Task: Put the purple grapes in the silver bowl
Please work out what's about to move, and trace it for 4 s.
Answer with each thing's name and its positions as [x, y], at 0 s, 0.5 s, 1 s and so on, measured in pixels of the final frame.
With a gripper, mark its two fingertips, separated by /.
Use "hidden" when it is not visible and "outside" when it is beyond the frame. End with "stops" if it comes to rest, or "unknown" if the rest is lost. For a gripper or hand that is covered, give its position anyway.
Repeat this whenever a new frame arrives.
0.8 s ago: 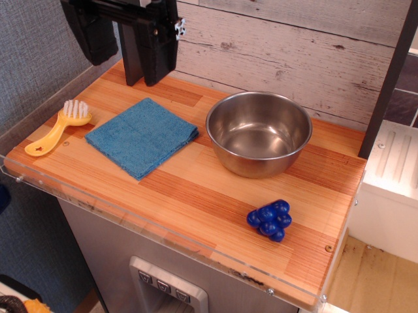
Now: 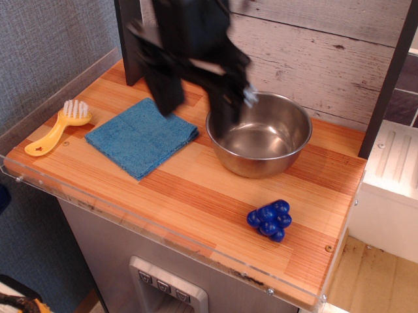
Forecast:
dark blue toy grapes: [270, 220] [270, 220] [270, 220] [271, 220] [271, 221] [279, 173] [280, 75] [268, 129] [267, 136]
black robot gripper: [170, 113]/[222, 133] [222, 166]/[267, 196] [258, 201]/[298, 236] [256, 205]/[296, 238] [259, 212]/[287, 235] [270, 166]/[292, 184] [270, 67]/[294, 81] [250, 62]/[284, 77] [209, 36]/[256, 53]

